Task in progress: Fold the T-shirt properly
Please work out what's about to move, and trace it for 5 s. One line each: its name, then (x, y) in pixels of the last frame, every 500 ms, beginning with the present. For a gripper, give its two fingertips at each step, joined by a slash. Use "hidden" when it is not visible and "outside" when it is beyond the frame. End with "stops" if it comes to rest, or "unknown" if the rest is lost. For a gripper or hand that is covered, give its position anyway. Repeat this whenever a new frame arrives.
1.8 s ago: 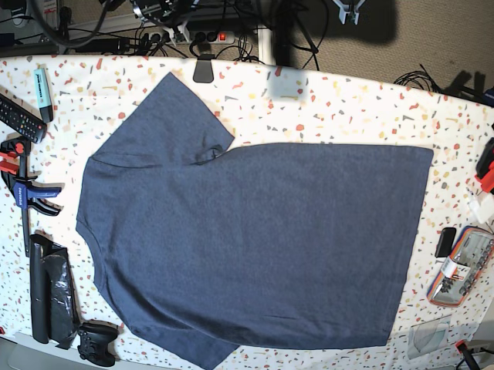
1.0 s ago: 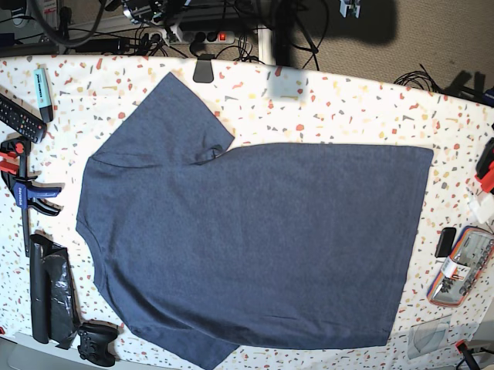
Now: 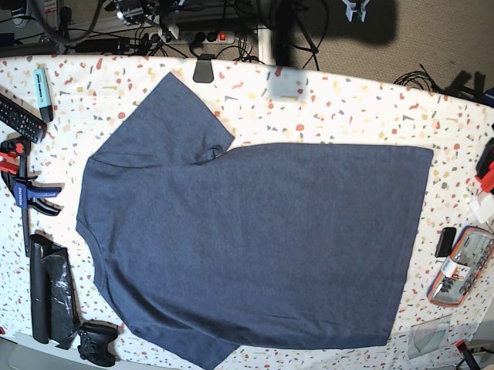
robot's left gripper: outside outside outside (433, 74)/(419, 59) (452, 151)/(439, 135) (420, 159)/(412, 142) (417, 165)/(413, 153) (413, 154)/(413, 153) (419, 156)/(418, 155) stops
robot's right gripper: (185, 3)/(180, 5) outside outside (105, 54)/(96, 61) (106, 84)/(89, 97) (106, 85)/(88, 98) (104, 98)/(86, 112) (118, 89)/(104, 105) (129, 101)/(120, 117) (149, 125)/(142, 141) (129, 145)/(129, 146)

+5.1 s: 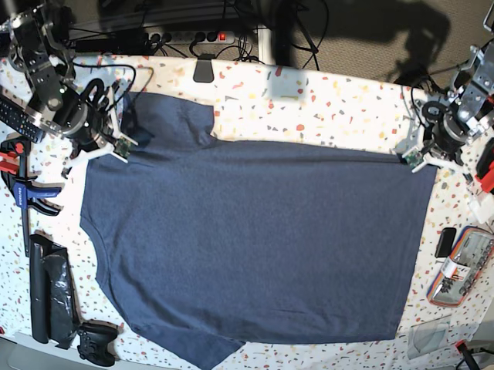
dark blue T-shirt: (247, 232) (248, 209) (249, 185) (246, 209) (245, 214) (246, 214) (247, 214) (248, 210) (245, 183) (240, 167) (239, 163)
robot's left gripper: (420, 150)/(420, 149) (424, 116)/(423, 115) (447, 112)/(446, 111) (447, 161)/(446, 161) (432, 179)/(431, 178) (440, 180)/(426, 171) (439, 189)/(436, 188) (405, 164)/(405, 164) (405, 123)/(405, 123) (397, 105)/(396, 105) (421, 201)/(411, 196)
robot's right gripper: (123, 145)/(122, 146) (105, 85)/(104, 86) (109, 68)/(108, 69) (99, 138)/(98, 139) (111, 163)/(111, 164) (120, 168)/(109, 180) (120, 180)/(120, 180) (130, 155)/(130, 155) (119, 111)/(119, 111) (101, 105)/(101, 105) (93, 165)/(86, 169)

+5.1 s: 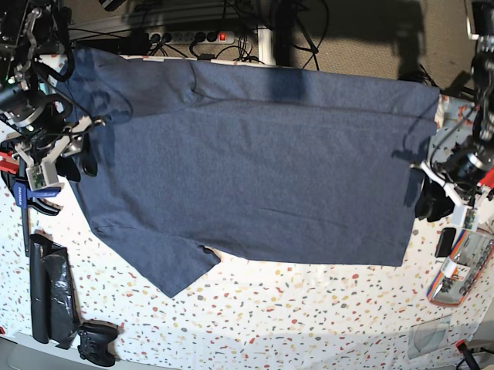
dark blue T-shirt: (239, 163) (239, 163) (239, 163) (239, 163) (239, 163) (239, 163) (240, 163) (241, 166) (242, 170) (239, 161) (238, 144)
robot's left gripper: (425, 214)/(416, 211) (408, 244)/(401, 245) (390, 236)/(382, 236) (389, 241)/(388, 241) (402, 246)/(401, 246) (401, 234)/(400, 234) (401, 232)/(400, 232) (401, 235)/(401, 235) (397, 236)/(396, 236) (393, 250)/(392, 251) (409, 203)/(409, 203)
robot's right gripper: (98, 176)/(84, 182) (102, 170)/(88, 176) (101, 170)/(88, 175) (98, 185)/(84, 191) (89, 218)/(81, 221) (118, 239)/(100, 245) (108, 237)/(91, 242) (104, 239)/(103, 240) (110, 258)/(110, 258) (88, 240)/(87, 241) (65, 206)/(64, 206)

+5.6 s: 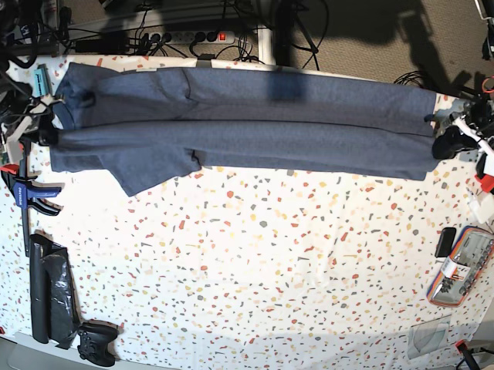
dark blue T-shirt: (238, 123) (238, 123) (238, 123) (238, 123) (238, 123) (238, 123) (246, 124) (265, 125) (261, 125) (230, 125) (229, 125)
robot's left gripper: (437, 155)/(436, 155) (448, 162)/(429, 160) (445, 165)/(426, 163) (437, 156)/(416, 154) (447, 145)/(428, 144) (436, 134)/(421, 136) (417, 127)/(416, 127) (449, 145)/(448, 145) (415, 152)/(413, 152) (320, 139)/(317, 137) (288, 132)/(280, 127)
robot's right gripper: (54, 152)/(53, 153) (77, 153)/(54, 160) (80, 149)/(58, 154) (80, 138)/(62, 137) (66, 141)/(48, 140) (65, 148)/(48, 147) (64, 177)/(43, 183) (80, 183)/(58, 194) (110, 182)/(86, 195) (141, 175)/(116, 190) (140, 175)/(116, 190)

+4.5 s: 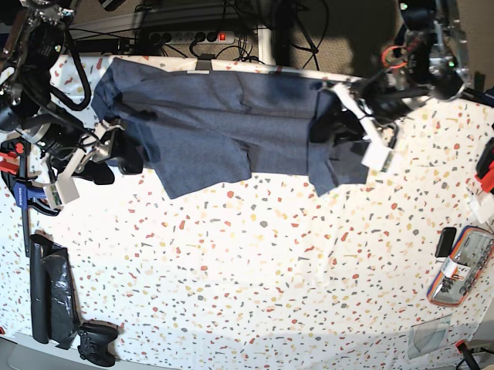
dark blue T-shirt: (230, 125) (229, 125) (229, 124) (229, 124) (230, 124) (234, 125) (251, 130) (268, 136) (287, 138) (291, 135) (296, 133)
robot's left gripper: (320, 139)/(317, 137) (288, 132)/(280, 127) (309, 157)/(287, 144) (349, 172)/(328, 162) (349, 172)/(328, 163) (349, 171)/(328, 162) (353, 150)/(332, 141) (353, 148)/(332, 138) (357, 139)/(336, 130) (412, 153)/(391, 143) (397, 152)/(378, 143)
robot's right gripper: (141, 175)/(116, 190) (140, 175)/(116, 190) (120, 156)/(95, 170) (88, 132)/(69, 135) (112, 124)/(99, 125) (121, 128)/(118, 128) (103, 165)/(101, 166) (256, 157)/(254, 159) (339, 151)/(337, 153) (347, 139)/(343, 143) (377, 127)/(362, 148)

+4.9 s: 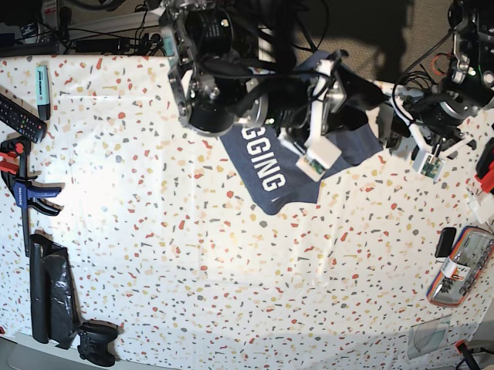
dark blue T-shirt: (296, 133) (296, 133) (293, 135) (276, 147) (250, 158) (236, 165) (234, 166) (234, 166) (201, 193) (144, 234) (130, 244)
robot's left gripper: (409, 154)/(388, 144) (332, 107)/(331, 106) (329, 83)/(328, 83) (323, 114)/(323, 114) (292, 157)/(292, 157) (268, 159)/(267, 159) (265, 160)/(265, 160) (265, 160)/(264, 160) (263, 164)/(262, 164) (244, 219)/(244, 219) (241, 213)/(241, 213)
robot's right gripper: (390, 106)/(377, 129) (279, 199)/(279, 199) (258, 202)/(258, 202) (242, 160)/(242, 160) (199, 149)/(199, 149) (130, 198)/(130, 198) (122, 217)/(122, 217) (148, 208)/(148, 208) (157, 206)/(157, 206) (164, 226)/(164, 226) (144, 223)/(144, 223)

